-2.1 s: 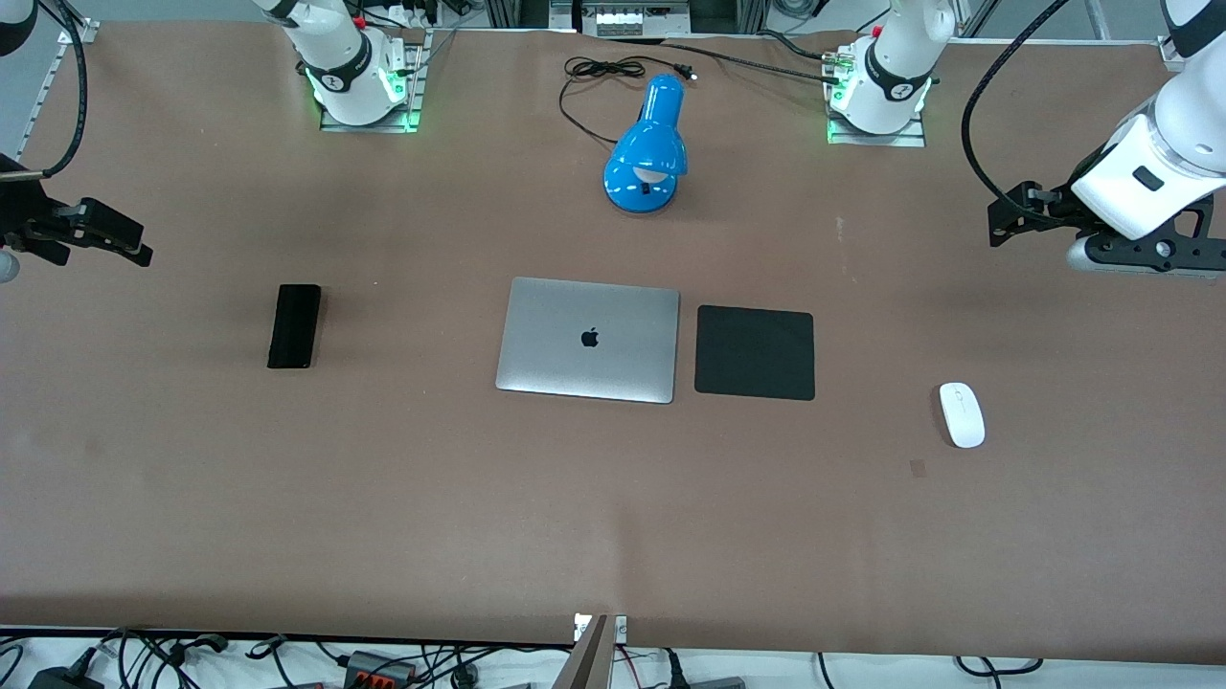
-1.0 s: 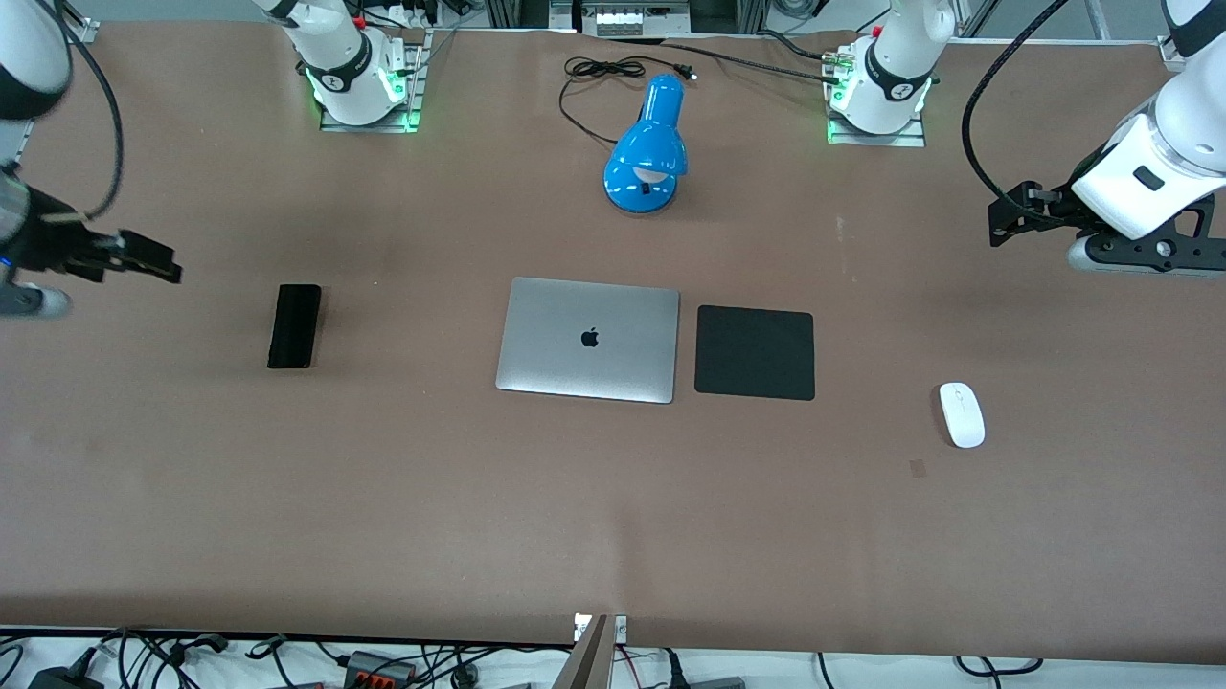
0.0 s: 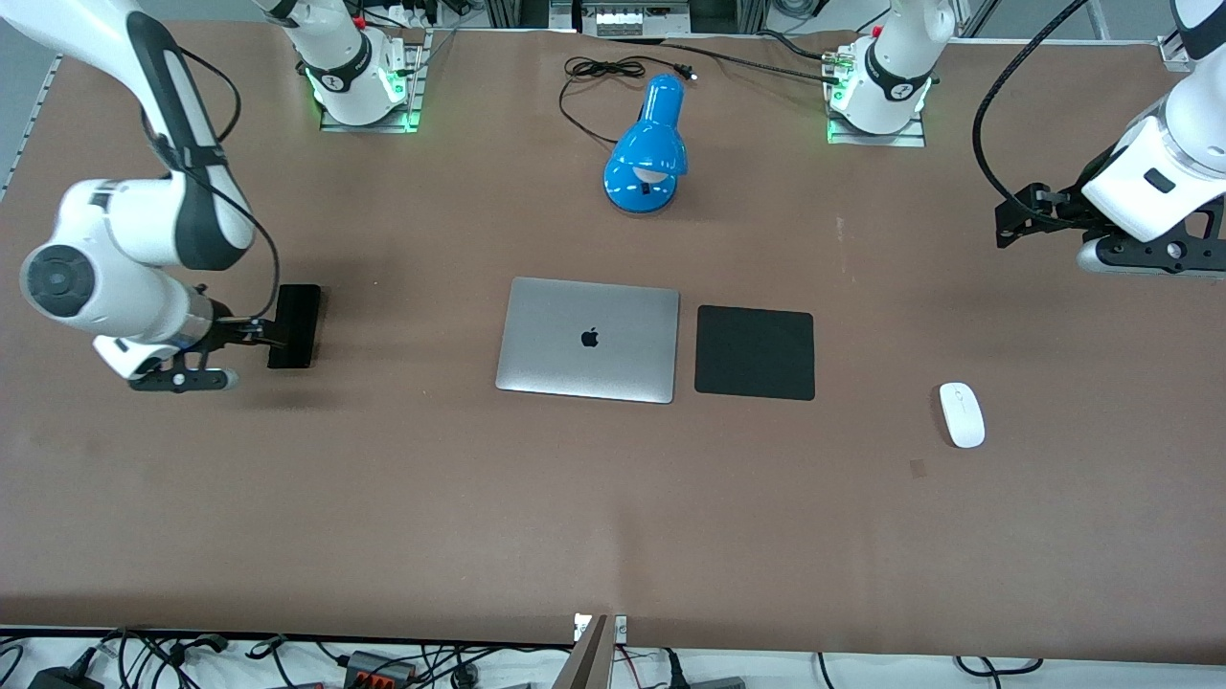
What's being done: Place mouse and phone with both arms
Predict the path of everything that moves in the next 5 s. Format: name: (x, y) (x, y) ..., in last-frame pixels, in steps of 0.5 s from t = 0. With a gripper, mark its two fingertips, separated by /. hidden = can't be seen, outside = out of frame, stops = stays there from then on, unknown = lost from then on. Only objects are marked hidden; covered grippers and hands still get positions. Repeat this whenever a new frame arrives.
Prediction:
robot's left gripper: (1002, 241)/(1081, 244) (1005, 241)/(1084, 244) (1005, 243)/(1083, 245) (1016, 248)/(1095, 249) (1034, 261)/(1112, 261) (1033, 263)/(1111, 263) (1034, 290)/(1105, 286) (993, 386)/(1048, 380) (954, 411)/(1005, 407) (939, 422)/(987, 418) (946, 424)/(977, 421)
robot's right gripper: (224, 342)/(279, 341) (240, 340)/(292, 340) (240, 340)/(292, 340) (240, 340)/(292, 340) (243, 338)/(295, 338) (252, 336)/(302, 336) (255, 335)/(305, 335) (257, 331)/(305, 332) (258, 326)/(305, 332) (265, 322)/(311, 327) (272, 323)/(318, 325)

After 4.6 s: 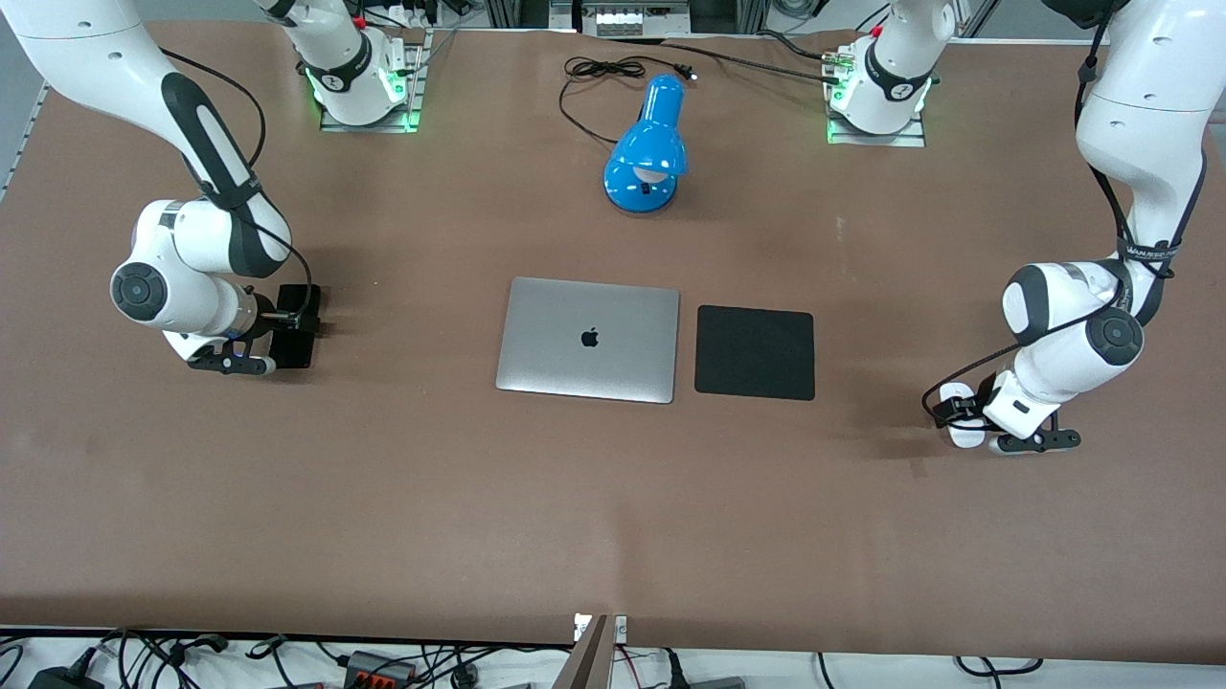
black phone: (295, 325) (295, 325) (295, 325) (296, 326) (296, 327) (343, 330) (387, 331) (424, 330) (460, 329) stops
white computer mouse: (962, 413) (962, 416) (915, 406) (812, 377) (765, 357) stops
robot's left gripper: (940, 422)/(986, 418) (946, 425)/(977, 422) (912, 416)/(945, 417) (774, 378)/(807, 381) (753, 365)/(785, 366) (745, 359)/(776, 361) (748, 363)/(797, 364) (845, 368)/(903, 373) (941, 343)/(1010, 351) (999, 286)/(1074, 290) (1024, 254)/(1101, 258)
robot's right gripper: (266, 322)/(312, 327) (272, 323)/(318, 325) (275, 322)/(321, 323) (277, 322)/(315, 324) (277, 323)/(315, 324) (308, 330)/(350, 330) (404, 322)/(443, 326) (433, 322)/(470, 330) (441, 322)/(481, 331) (410, 323)/(460, 332) (293, 312)/(356, 321)

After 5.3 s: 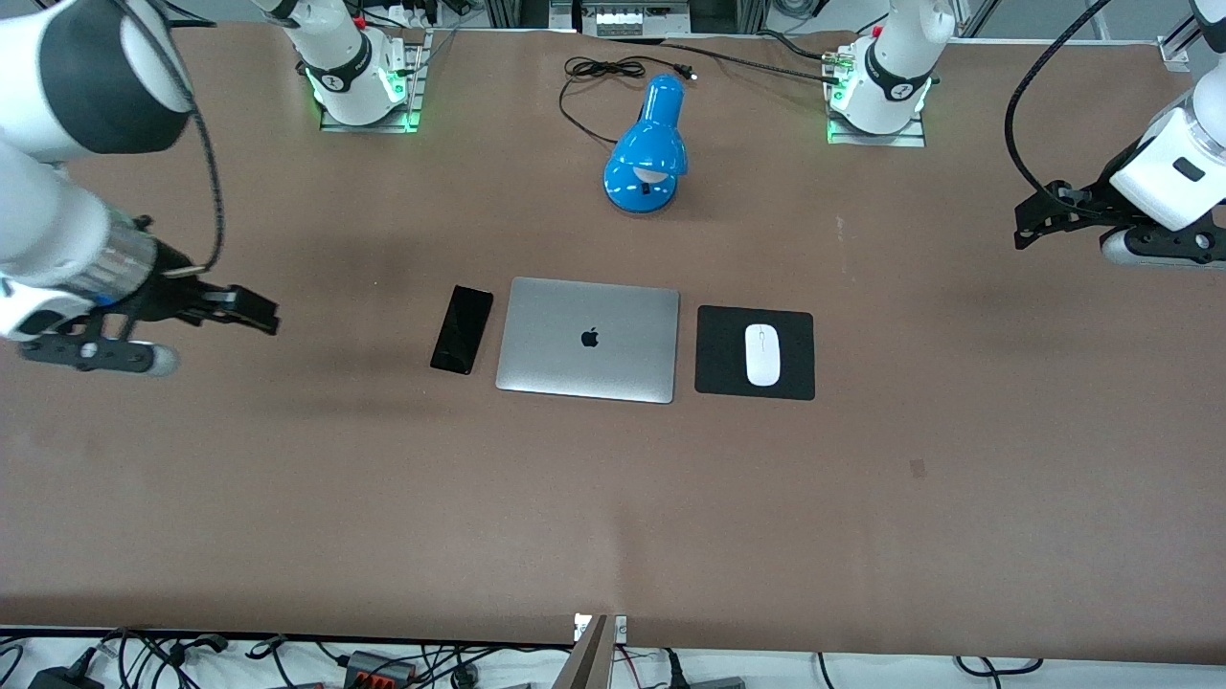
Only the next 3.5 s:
robot's right gripper: (204, 318)/(272, 325) (50, 324)/(128, 328) (38, 307)/(118, 311) (73, 269)/(147, 273) (63, 256)/(138, 259) (64, 256)/(140, 258) (65, 255)/(141, 257) (77, 249)/(152, 251)

